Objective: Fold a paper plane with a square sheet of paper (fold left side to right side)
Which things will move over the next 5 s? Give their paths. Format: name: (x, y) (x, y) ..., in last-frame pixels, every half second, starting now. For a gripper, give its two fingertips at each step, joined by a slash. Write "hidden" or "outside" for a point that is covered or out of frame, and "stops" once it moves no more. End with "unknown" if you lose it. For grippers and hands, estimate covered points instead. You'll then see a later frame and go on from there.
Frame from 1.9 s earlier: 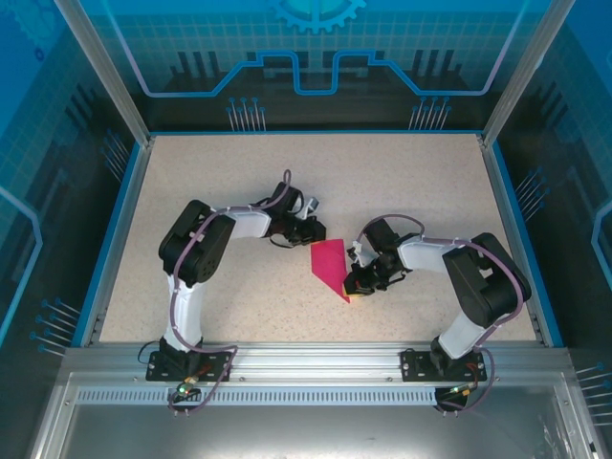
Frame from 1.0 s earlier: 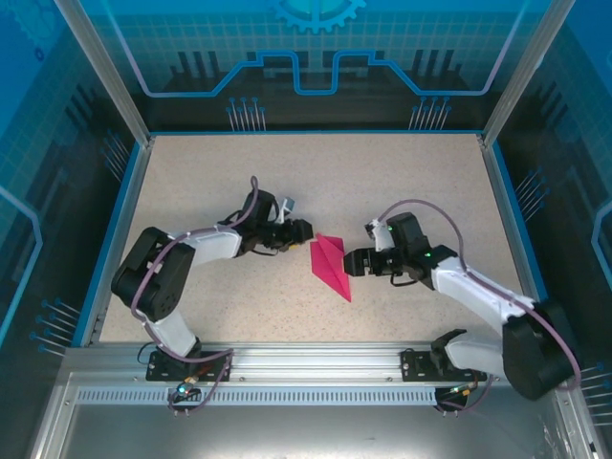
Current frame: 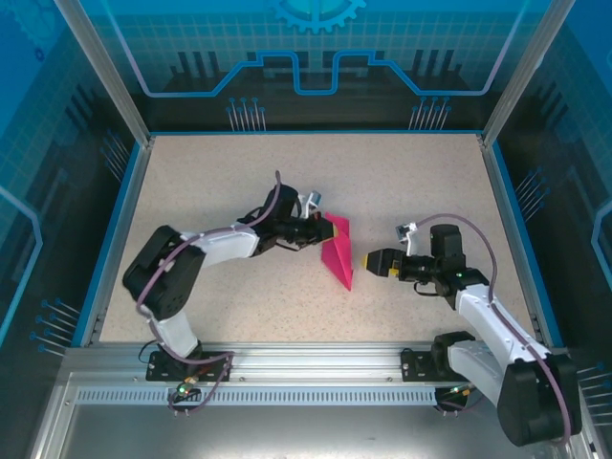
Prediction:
pink folded paper: (337, 247) (339, 226) (342, 226) (344, 229) (344, 239) (341, 258) (341, 259) (340, 259) (341, 259) (346, 258) (338, 256)
robot's left gripper: (336, 234)/(336, 234) (337, 210)/(337, 210) (340, 208)/(340, 208) (309, 216)/(322, 212) (252, 229)/(274, 228) (243, 233)/(267, 232) (261, 246)/(284, 243) (306, 268)/(327, 263) (330, 272)/(346, 267) (345, 271)/(349, 269) (333, 271)/(333, 271)
robot's right gripper: (363, 260)/(378, 264) (357, 246)/(361, 251) (348, 241)/(349, 244) (353, 246)/(354, 246) (357, 253)/(357, 253) (351, 268)/(352, 264) (332, 294)/(348, 272) (360, 269)/(390, 257) (370, 266)/(399, 259) (368, 270)/(395, 267) (361, 260)/(381, 261)

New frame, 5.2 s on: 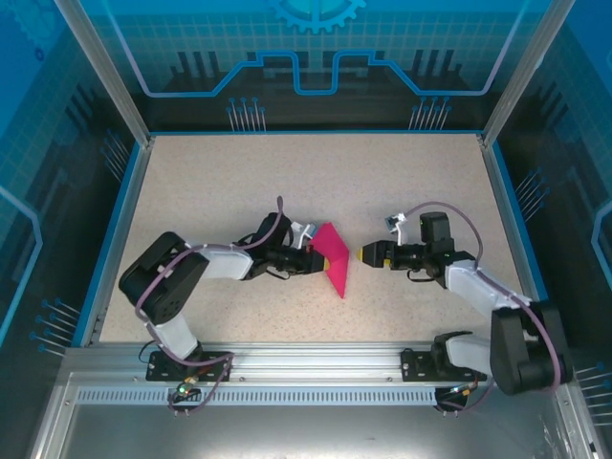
pink folded paper: (331, 254) (333, 259) (335, 263) (335, 265) (340, 269) (345, 273) stops
robot's left gripper: (328, 267)/(328, 267) (328, 271)/(329, 271) (327, 276)/(327, 276) (324, 275)/(328, 277) (307, 267)/(320, 274) (341, 285)/(357, 299) (334, 286)/(351, 299) (336, 288)/(347, 297) (340, 291)/(346, 295) (343, 294)/(349, 299) (344, 296)/(346, 298)
robot's right gripper: (358, 254)/(370, 256) (350, 242)/(355, 241) (347, 242)/(349, 242) (346, 244)/(346, 244) (352, 249)/(352, 249) (357, 252)/(357, 252) stops

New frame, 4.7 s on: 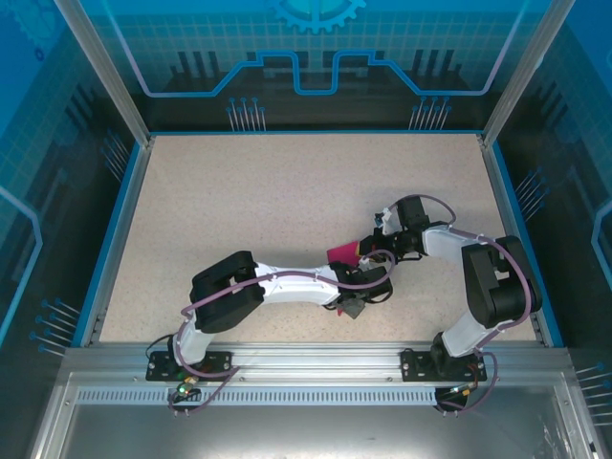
pink folded paper: (347, 273) (343, 273) (340, 270) (338, 269) stops
robot's left gripper: (343, 295)/(349, 299) (341, 296)/(342, 297) (338, 293)/(339, 294) (341, 293)/(341, 293) (338, 293)/(338, 293) (338, 292)/(338, 292) (338, 292)/(338, 292) (337, 292)/(339, 292) (331, 291)/(338, 289) (316, 276)/(323, 273) (326, 270)/(332, 266)
robot's right gripper: (357, 253)/(357, 253) (357, 246)/(362, 249) (371, 240)/(386, 245) (360, 269)/(372, 271) (347, 275)/(358, 278) (340, 271)/(350, 273) stops

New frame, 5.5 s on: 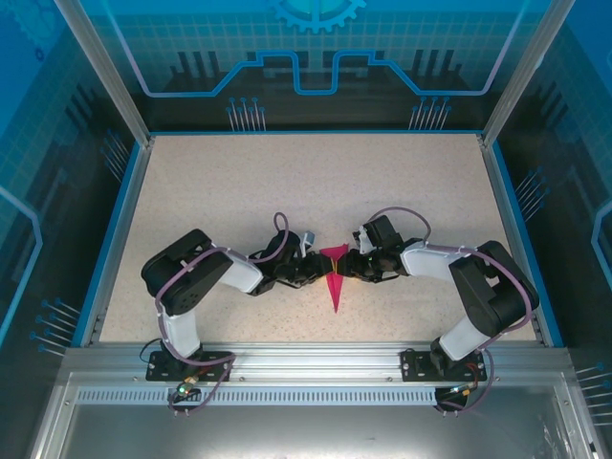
robot's right gripper: (338, 272)/(347, 274) (338, 272)/(347, 274) (337, 261)/(349, 264) (331, 255)/(347, 260) (328, 254)/(344, 259) (327, 255)/(343, 260) (327, 255)/(343, 260) (335, 252)/(339, 253) (335, 258)/(336, 258) (336, 260)/(338, 260) (337, 263)/(339, 263)

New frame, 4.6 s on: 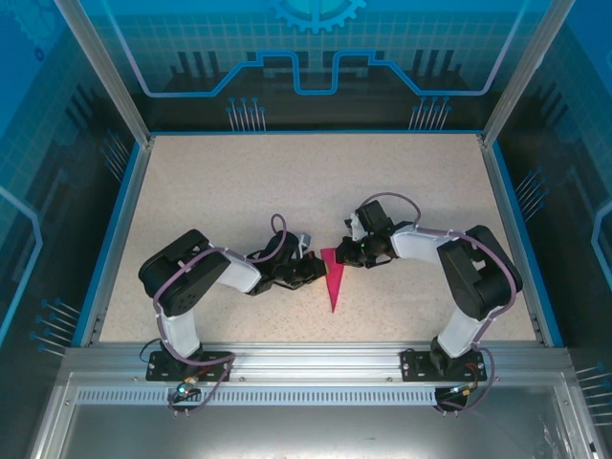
robot's left gripper: (326, 272)/(326, 271) (326, 272)/(326, 272) (325, 271)/(326, 271) (320, 269)/(323, 267) (338, 278)/(341, 276) (338, 290)/(341, 288) stops
robot's right gripper: (337, 260)/(338, 261) (337, 263)/(339, 263) (337, 263)/(339, 264) (337, 264)/(339, 264) (337, 264)/(339, 264) (337, 264)/(339, 264) (337, 264)/(338, 264) (337, 268)/(337, 269) (336, 273)/(336, 273) (336, 268)/(336, 268) (343, 253)/(344, 253)

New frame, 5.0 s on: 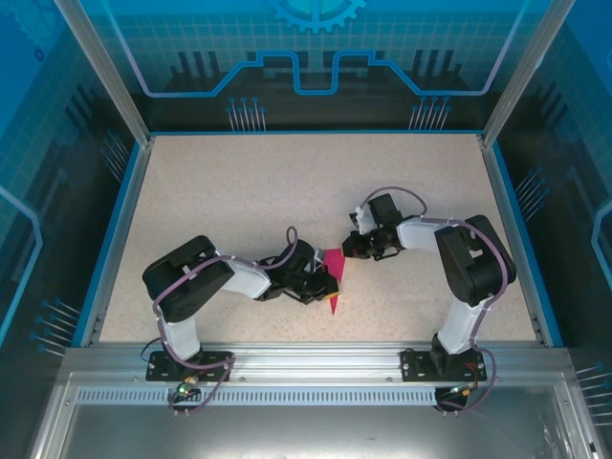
robot's left gripper: (338, 292)/(339, 292) (339, 292)/(339, 292) (339, 292)/(339, 292) (338, 293)/(339, 292) (340, 293)/(343, 291) (336, 301)/(340, 299) (336, 302)/(339, 300) (334, 304)/(337, 302) (331, 306)/(333, 305) (335, 298)/(339, 297) (336, 308)/(341, 306)
robot's right gripper: (343, 253)/(343, 253) (351, 237)/(351, 237) (341, 255)/(342, 255) (334, 270)/(335, 270) stops

